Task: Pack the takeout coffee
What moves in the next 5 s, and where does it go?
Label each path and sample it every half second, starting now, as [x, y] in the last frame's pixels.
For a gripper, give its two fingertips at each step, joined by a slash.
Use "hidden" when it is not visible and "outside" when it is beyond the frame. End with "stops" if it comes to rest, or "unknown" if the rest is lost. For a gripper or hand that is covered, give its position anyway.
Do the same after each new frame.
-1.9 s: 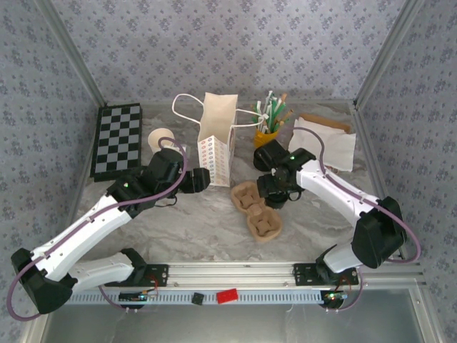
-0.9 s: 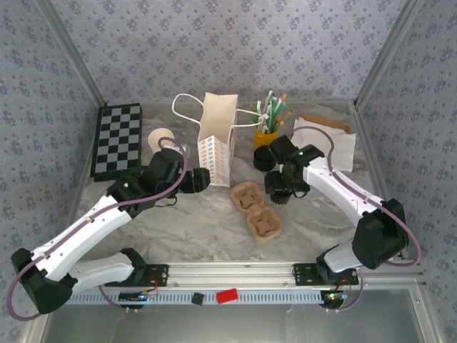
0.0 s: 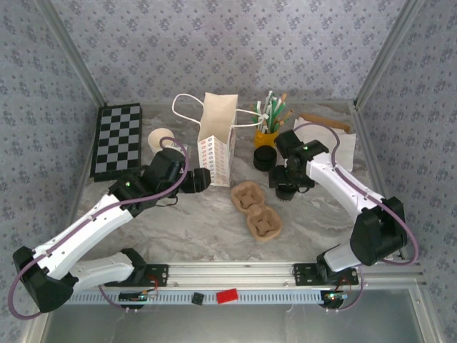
robot's left gripper: [186, 176]/[206, 175] [184, 176]/[204, 176] [168, 172]/[189, 171] [168, 183]/[188, 181] [170, 183]/[190, 181] [171, 183]/[191, 181] stops
robot's right gripper: [276, 184]/[301, 184] [276, 180]/[303, 180] [261, 194]/[284, 186] [251, 213]/[266, 205] [250, 212]/[263, 205] [250, 211]/[261, 206] [252, 211]/[261, 207] [256, 208]/[264, 205] [260, 207]/[268, 206] [259, 211]/[269, 208] [259, 212]/[269, 209]

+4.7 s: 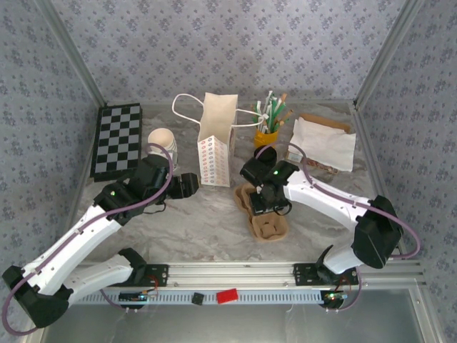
patterned paper bag: [217, 139] [217, 139] [217, 139] [217, 139] [217, 139] [216, 140] [209, 146] [194, 162] [197, 175] [201, 178] [202, 178]
brown pulp cup carrier: [262, 212] [263, 211] [269, 203] [271, 197] [271, 196] [272, 194] [275, 191] [279, 183] [281, 166] [270, 150] [247, 142]
robot's left gripper: [174, 182]/[194, 180] [174, 183]/[194, 180] [165, 159]/[186, 157] [187, 129]/[203, 131] [194, 116]/[205, 118] [196, 121]/[198, 122] [193, 128]/[193, 128] [172, 149]/[173, 149] [177, 165]/[177, 165] [178, 166]/[184, 165] [180, 165]/[183, 164]
robot's right gripper: [258, 211]/[269, 209] [260, 211]/[268, 209] [264, 203]/[272, 202] [266, 197]/[274, 196] [267, 195]/[274, 195] [268, 194]/[275, 194] [271, 191]/[279, 191] [276, 184]/[284, 184] [278, 167]/[286, 167] [268, 149]/[277, 150] [241, 139]/[249, 140]

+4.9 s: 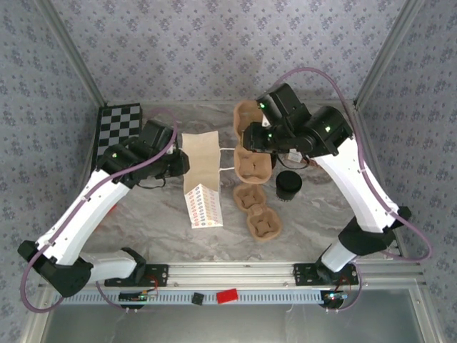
patterned paper bag: [202, 179] [203, 178] [204, 176] [204, 174] [203, 173] [199, 175] [197, 175] [197, 174] [197, 172] [199, 169] [200, 169]
brown pulp cup carrier: [252, 142] [227, 143] [211, 143] [208, 143] [205, 144] [207, 152] [207, 158] [205, 156] [207, 151] [211, 145] [214, 141]
robot's left gripper: [178, 165]/[184, 164] [182, 164]/[183, 164] [183, 162]/[183, 162] [184, 161]/[184, 161] [183, 159]/[183, 159] stops
robot's right gripper: [247, 141]/[256, 142] [220, 139]/[228, 140] [206, 141]/[214, 143] [207, 143]/[215, 144] [202, 142]/[209, 143] [206, 150]/[212, 152] [208, 150]/[214, 151] [205, 151]/[211, 152] [208, 147]/[214, 148] [215, 141]/[221, 143] [216, 138]/[222, 140]

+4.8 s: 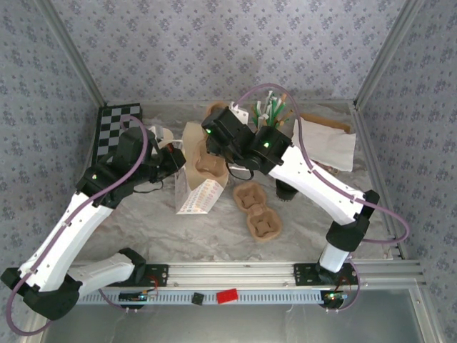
patterned paper bag: [201, 168] [200, 169] [198, 170] [202, 173] [202, 173] [201, 174] [195, 179] [195, 180] [196, 179] [199, 178] [201, 177]
brown pulp cup carrier: [214, 141] [215, 141] [216, 140] [208, 137] [208, 145] [208, 154] [210, 164] [211, 166] [212, 165] [214, 165] [217, 166]
robot's left gripper: [182, 157]/[182, 157] [179, 156]/[179, 156] [180, 156]/[180, 156] [183, 158]/[183, 158] [184, 157]/[184, 157] [185, 156]/[185, 156] [187, 155]/[187, 155] [188, 154]/[188, 154] [190, 154]/[190, 154] stops
robot's right gripper: [214, 139]/[220, 141] [217, 138]/[223, 140] [217, 138]/[223, 140] [209, 136]/[215, 137] [208, 145]/[214, 146] [208, 152]/[214, 154] [208, 160]/[214, 161] [206, 162]/[212, 164] [209, 162]/[214, 165] [206, 163]/[212, 166] [213, 164]/[219, 167]

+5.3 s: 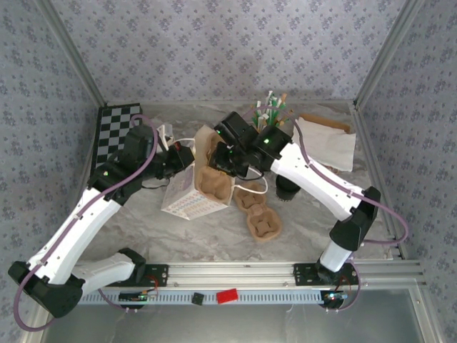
patterned paper bag: [200, 177] [200, 175] [200, 173] [204, 170] [209, 166] [207, 170] [204, 173] [204, 176] [204, 179] [204, 182] [204, 184]
brown pulp cup carrier: [217, 166] [216, 165] [217, 162] [222, 158] [227, 152] [228, 148] [222, 152] [216, 160] [211, 169] stops
robot's left gripper: [193, 155]/[193, 155] [195, 156]/[195, 156] [194, 154]/[194, 154] [195, 155]/[195, 155] [195, 154]/[195, 154] [195, 154]/[195, 154] [195, 153]/[195, 153] [191, 155]/[192, 155] [184, 162]/[189, 157] [177, 155]/[186, 150] [181, 155]/[187, 152]
robot's right gripper: [214, 166]/[220, 169] [210, 162]/[217, 165] [212, 163]/[220, 166] [218, 158]/[226, 161] [223, 148]/[231, 151] [224, 145]/[232, 148] [221, 145]/[229, 147] [211, 156]/[220, 158] [206, 164]/[214, 166] [205, 165]/[213, 167] [203, 167]/[211, 169]

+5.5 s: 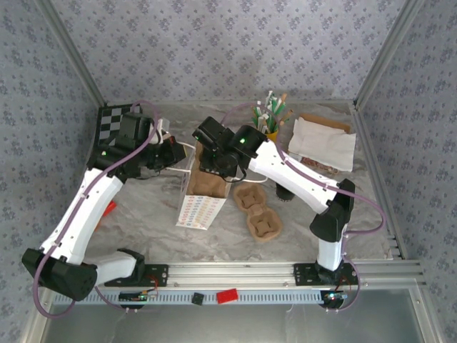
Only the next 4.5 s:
patterned paper bag: [205, 186] [204, 187] [202, 184] [199, 182] [191, 182] [188, 183] [191, 182] [204, 180] [209, 180] [208, 180]
brown pulp cup carrier: [210, 174] [209, 174] [205, 173] [201, 172] [197, 178] [195, 180] [197, 179] [207, 175] [210, 176] [211, 177]
robot's left gripper: [184, 154]/[184, 154] [185, 154]/[185, 154] [184, 155]/[184, 155] [180, 156]/[183, 155] [167, 161]/[176, 157] [165, 168]/[177, 164] [168, 166]/[168, 166] [188, 161]/[188, 161] [185, 162]/[185, 162] [183, 164]/[183, 164]
robot's right gripper: [206, 168]/[215, 170] [204, 168]/[217, 172] [202, 160]/[219, 163] [198, 159]/[217, 160] [193, 164]/[211, 165] [191, 167]/[208, 167] [193, 166]/[206, 164] [205, 163]/[215, 161] [210, 165]/[219, 164] [209, 165]/[217, 163]

